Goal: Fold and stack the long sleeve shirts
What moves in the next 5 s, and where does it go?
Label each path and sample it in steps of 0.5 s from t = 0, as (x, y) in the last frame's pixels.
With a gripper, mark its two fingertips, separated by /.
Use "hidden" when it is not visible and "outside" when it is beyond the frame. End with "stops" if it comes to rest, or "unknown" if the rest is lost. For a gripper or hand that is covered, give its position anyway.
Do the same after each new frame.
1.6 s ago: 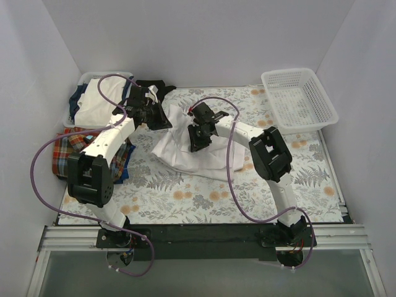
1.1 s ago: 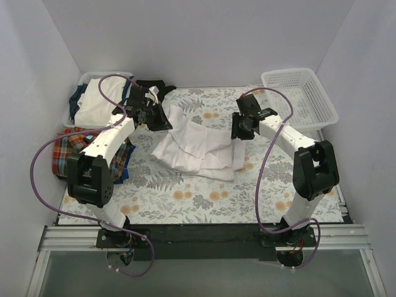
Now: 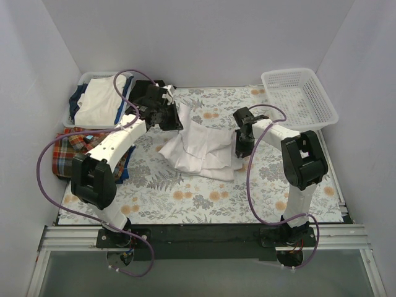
white long sleeve shirt: (201, 147) (209, 146) (215, 150) (218, 154) (220, 155) (219, 152) (218, 150) (218, 150) (217, 151) (214, 154) (212, 149)
robot's left gripper: (182, 128)/(183, 128) (207, 128)/(208, 128) (229, 143)/(231, 143) (236, 148)/(246, 148) (217, 140)/(233, 142) (191, 126)/(207, 124) (191, 128)/(207, 126) (203, 119)/(217, 117) (205, 134)/(218, 132) (198, 137)/(211, 135) (186, 152)/(199, 151)
robot's right gripper: (239, 156)/(242, 157) (233, 157)/(235, 157) (240, 147)/(247, 148) (260, 150)/(267, 152) (243, 144)/(255, 147) (237, 146)/(239, 146) (232, 135)/(236, 135) (228, 129)/(238, 130) (208, 153)/(216, 150) (216, 173)/(224, 170) (235, 163)/(244, 162)

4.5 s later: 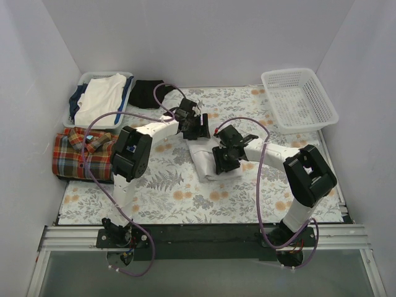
white long sleeve shirt: (213, 155) (212, 149) (211, 145) (211, 145) (210, 145) (205, 146) (204, 146) (205, 148) stops
robot's left gripper: (196, 139)/(209, 137) (185, 155)/(198, 154) (186, 133)/(201, 133) (195, 128)/(209, 127) (195, 134)/(206, 133) (186, 137)/(198, 136) (182, 139)/(194, 138) (181, 142)/(192, 140) (174, 132)/(192, 131) (168, 147)/(184, 145) (166, 153)/(182, 151)
robot's right gripper: (218, 172)/(226, 170) (235, 160)/(243, 160) (231, 137)/(239, 137) (217, 151)/(223, 149) (226, 172)/(231, 171) (227, 169)/(233, 169) (213, 147)/(218, 146) (220, 158)/(224, 158) (230, 148)/(242, 148) (229, 146)/(241, 149) (219, 144)/(226, 146)

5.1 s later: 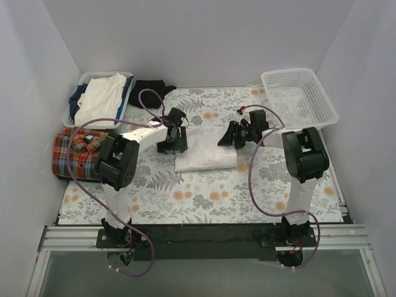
white long sleeve shirt: (206, 148) (216, 146) (233, 141) (252, 124) (236, 134) (223, 142) (222, 143) (217, 149) (212, 151) (211, 151) (208, 150)
robot's left gripper: (166, 153)/(182, 151) (171, 130)/(190, 126) (159, 112)/(178, 105) (155, 116)/(174, 107) (136, 124)/(155, 112) (144, 132)/(161, 120) (170, 155)/(185, 144) (179, 164)/(194, 155) (177, 159)/(193, 150) (173, 154)/(189, 144) (176, 150)/(188, 144)
robot's right gripper: (218, 145)/(224, 146) (219, 148)/(219, 148) (253, 134)/(253, 134) (252, 109)/(252, 109) (196, 155)/(201, 142) (207, 138)/(222, 129) (231, 141)/(237, 140) (213, 159)/(217, 159) (208, 160)/(212, 160) (208, 160)/(211, 160) (204, 159)/(207, 159)

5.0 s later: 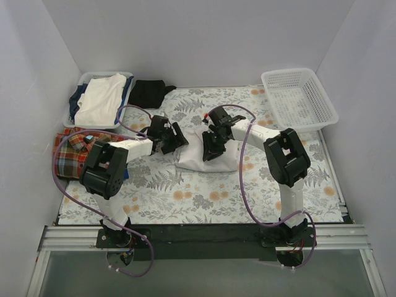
white long sleeve shirt: (207, 150) (205, 150) (191, 147) (157, 140) (133, 140) (117, 138) (108, 139) (101, 142) (102, 141) (115, 142) (108, 143)
robot's left gripper: (176, 150)/(188, 144) (179, 150)/(181, 150) (169, 139)/(170, 139) (140, 122)/(141, 122) (120, 120)/(121, 120) (94, 123)/(96, 123) (75, 135)/(76, 134) (71, 134)/(73, 133) (75, 128)/(91, 116) (75, 121)/(93, 106) (88, 127)/(109, 113)
robot's right gripper: (204, 159)/(207, 159) (202, 157)/(208, 156) (212, 135)/(223, 134) (216, 128)/(227, 127) (221, 141)/(231, 140) (221, 141)/(231, 140) (225, 142)/(234, 142) (225, 144)/(235, 144) (225, 144)/(234, 144) (223, 146)/(232, 146) (209, 140)/(217, 140)

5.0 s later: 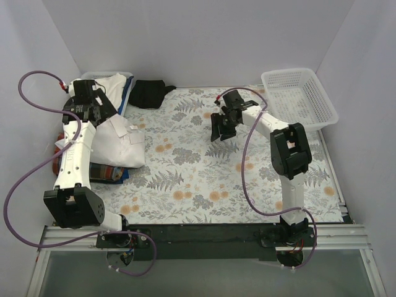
white long sleeve shirt: (108, 143) (108, 143) (107, 144) (104, 148) (102, 151) (101, 151) (101, 151) (99, 150) (97, 148) stops
robot's left gripper: (87, 127)/(108, 113) (90, 136)/(109, 123) (99, 138)/(100, 137) (76, 149)/(77, 148) (70, 176)/(79, 165) (68, 182)/(82, 161) (77, 171)/(85, 159) (74, 159)/(75, 158) (61, 159)/(72, 147) (48, 150)/(62, 130) (73, 161)/(85, 143)
robot's right gripper: (211, 140)/(220, 140) (196, 148)/(205, 146) (198, 151)/(206, 149) (199, 152)/(207, 150) (199, 153)/(207, 152) (198, 151)/(206, 150) (201, 153)/(209, 151) (201, 148)/(210, 146) (203, 148)/(212, 146) stops

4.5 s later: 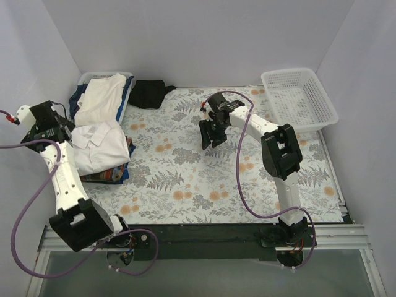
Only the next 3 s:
robot's left gripper: (49, 151)/(63, 131) (73, 160)/(84, 142) (74, 161)/(85, 144) (74, 151)/(87, 134) (83, 133)/(100, 115) (141, 133)/(162, 125) (160, 133)/(181, 130)
robot's right gripper: (203, 148)/(212, 147) (204, 150)/(213, 149) (205, 150)/(213, 149) (206, 153)/(215, 152) (208, 149)/(217, 147) (228, 131)/(239, 129) (255, 130)/(267, 130)

